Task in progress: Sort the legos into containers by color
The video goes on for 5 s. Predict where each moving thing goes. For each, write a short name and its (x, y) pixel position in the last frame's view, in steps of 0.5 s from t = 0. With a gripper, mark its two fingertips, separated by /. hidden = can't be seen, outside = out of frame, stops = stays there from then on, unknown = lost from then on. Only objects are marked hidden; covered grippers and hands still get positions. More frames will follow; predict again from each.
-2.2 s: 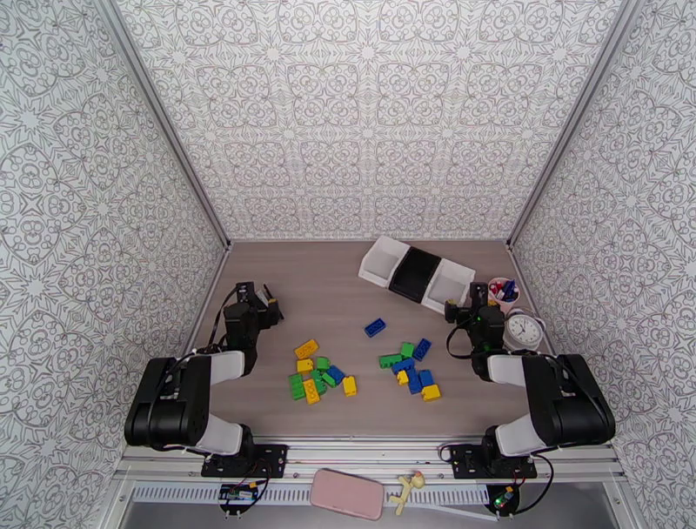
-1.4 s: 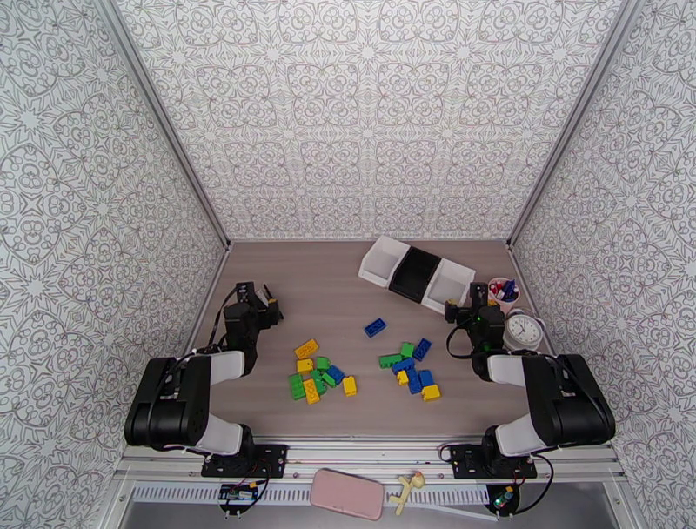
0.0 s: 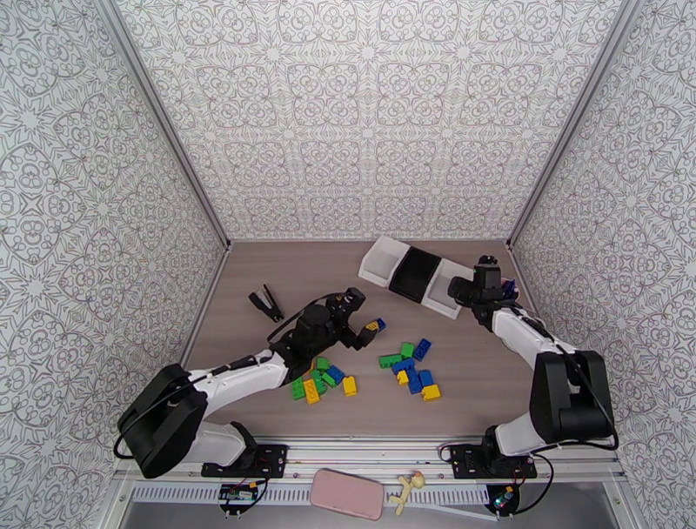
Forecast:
white and black three-compartment bin: (415, 275) (415, 275) (405, 284) (381, 282) (373, 282) stops
long blue lego brick: (375, 328) (375, 328) (375, 328) (375, 328) hidden hidden hidden hidden hidden (338, 281) (335, 279)
left gripper: (340, 297)/(376, 324) (363, 309)/(394, 337) (363, 309)/(394, 337) (359, 307)/(389, 336) (362, 309)/(388, 334) (367, 311)/(387, 333) (369, 316)/(384, 332) (369, 321)/(381, 331) (357, 309)/(368, 316) (332, 284)/(345, 288) (325, 275)/(342, 278)
right gripper: (454, 286)/(487, 291) (454, 298)/(468, 303) (449, 296)/(460, 298) (426, 290)/(437, 292) (420, 289)/(442, 287) (420, 290)/(456, 283) (419, 294)/(462, 283) (418, 297)/(461, 285) (406, 297)/(449, 284) (386, 296)/(428, 282) (381, 298)/(422, 283)

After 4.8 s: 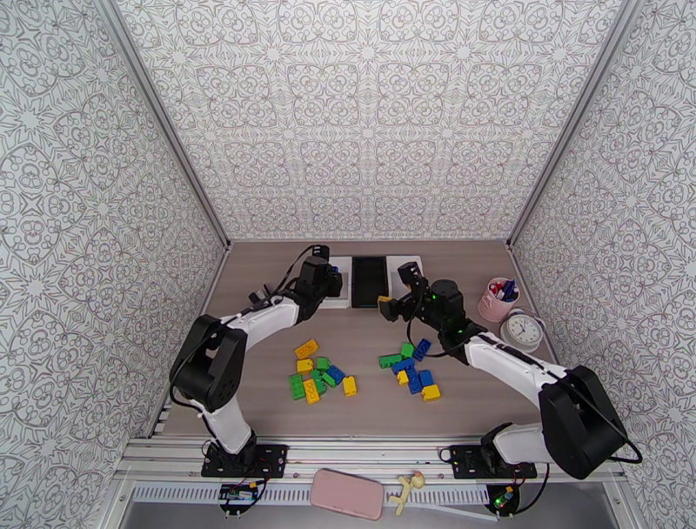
long blue lego brick: (334, 273) (337, 290) stops
long blue lego brick: (422, 349) (422, 349) (422, 349) (422, 349) (422, 349) (421, 349) (421, 349) hidden hidden (340, 283) (340, 287)
left gripper: (327, 275)/(340, 278) (320, 275)/(346, 278) (318, 286)/(360, 298) (333, 289)/(368, 315) (342, 291)/(373, 325) (343, 294)/(374, 328) (337, 298)/(368, 331) (324, 306)/(357, 336) (310, 314)/(345, 342) (296, 316)/(335, 339) (280, 313)/(320, 330)
right gripper: (380, 299)/(421, 283) (384, 295)/(425, 282) (397, 294)/(439, 291) (405, 318)/(439, 320) (410, 337)/(436, 344) (413, 344)/(430, 350) (404, 335)/(417, 340) (377, 310)/(390, 313) (351, 285)/(364, 287) (336, 275)/(350, 276) (334, 267)/(369, 263)

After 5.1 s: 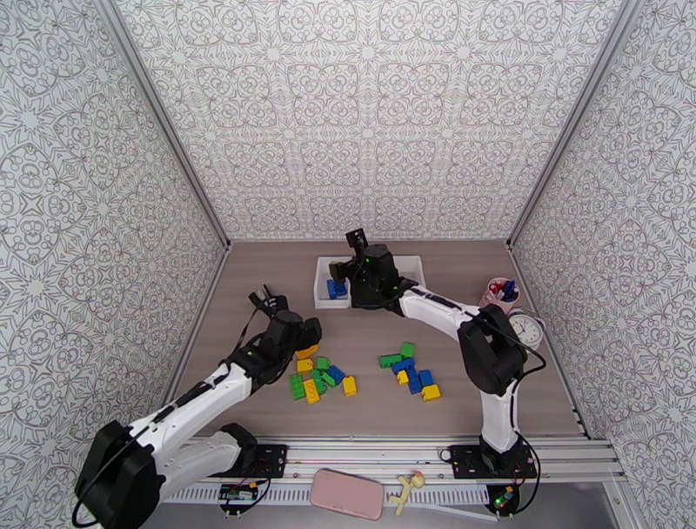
long yellow lego brick: (307, 349) hidden hidden hidden hidden hidden hidden (373, 282) stops
left gripper: (278, 312)/(318, 329) (291, 337)/(323, 348) (298, 340)/(319, 350) (303, 343)/(315, 351) (310, 324)/(322, 333) (333, 292)/(345, 301) (361, 265)/(373, 273) (356, 265)/(381, 273) (339, 268)/(376, 281) (345, 295)/(373, 321) (350, 321)/(371, 360)
right gripper: (334, 266)/(372, 261) (340, 272)/(382, 262) (342, 271)/(383, 260) (343, 269)/(385, 256) (355, 273)/(399, 261) (375, 281)/(419, 272) (392, 287)/(437, 281) (396, 290)/(442, 286) (400, 299)/(443, 298) (396, 320)/(431, 323) (393, 342)/(420, 347)

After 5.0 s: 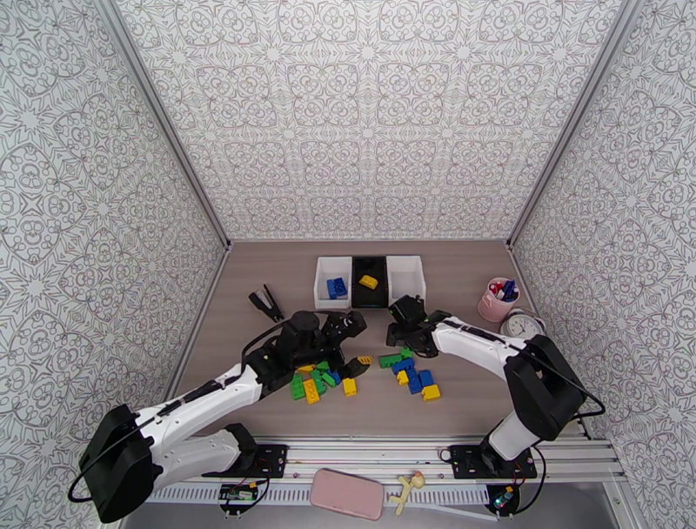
small green lego brick: (407, 349) (407, 342) (407, 334) (405, 323) (401, 301) (398, 283) stops
left gripper: (350, 321)/(371, 360) (351, 320)/(372, 361) (351, 319)/(372, 361) (350, 317)/(373, 360) (347, 315)/(372, 355) (344, 313)/(369, 353) (341, 315)/(360, 361) (334, 316)/(350, 363) (332, 317)/(346, 365) stops
right gripper: (393, 342)/(420, 347) (395, 336)/(418, 341) (398, 330)/(416, 334) (399, 318)/(414, 321) (396, 294)/(414, 296) (394, 274)/(416, 276) (401, 287)/(432, 289) (387, 325)/(418, 326) (373, 356)/(404, 355) (374, 362)/(402, 360) (377, 361)/(401, 359)

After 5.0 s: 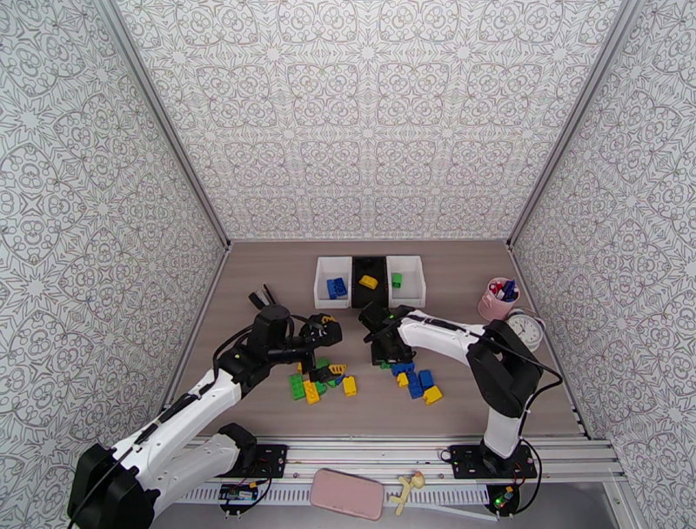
long green lego brick: (390, 361) (394, 357) (399, 352) (401, 349) (401, 349) hidden hidden (403, 276) (406, 288) stops
long blue lego brick: (403, 368) (407, 364) (412, 360) stops
left gripper: (334, 320)/(345, 369) (331, 318)/(345, 365) (327, 315)/(346, 361) (325, 313)/(346, 358) (326, 313)/(347, 355) (327, 310)/(350, 352) (329, 309)/(354, 348) (335, 307)/(364, 345) (325, 299)/(359, 332) (293, 311)/(336, 330) (281, 343)/(318, 349)
right gripper: (377, 361)/(401, 359) (381, 357)/(406, 355) (386, 352)/(410, 351) (388, 350)/(413, 349) (388, 345)/(413, 344) (391, 331)/(415, 331) (393, 313)/(416, 313) (394, 281)/(416, 282) (395, 271)/(422, 273) (384, 287)/(408, 259) (371, 308)/(385, 274)

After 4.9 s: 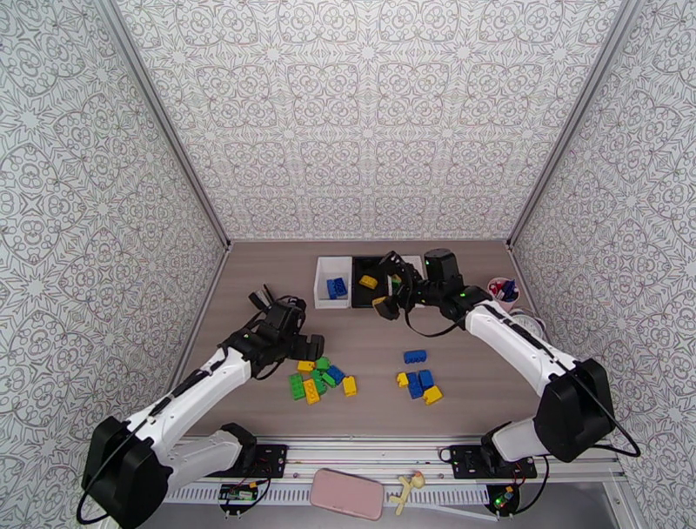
small yellow lego brick: (306, 366) (306, 366) hidden (304, 366) hidden hidden hidden (372, 292) stops
left gripper: (280, 340)/(319, 346) (287, 357)/(314, 361) (294, 362)/(315, 365) (295, 363)/(313, 365) (298, 354)/(314, 355) (315, 319)/(332, 320) (349, 282)/(364, 285) (353, 273)/(376, 278) (338, 267)/(374, 270) (303, 268)/(343, 269) (293, 272)/(333, 272)
right gripper: (373, 303)/(388, 268) (362, 329)/(373, 298) (360, 330)/(371, 299) (360, 330)/(371, 299) (360, 330)/(371, 299) (362, 324)/(376, 293) (375, 316)/(392, 283) (380, 314)/(396, 280) (372, 329)/(387, 295) (339, 360)/(367, 384) (322, 380)/(357, 406)

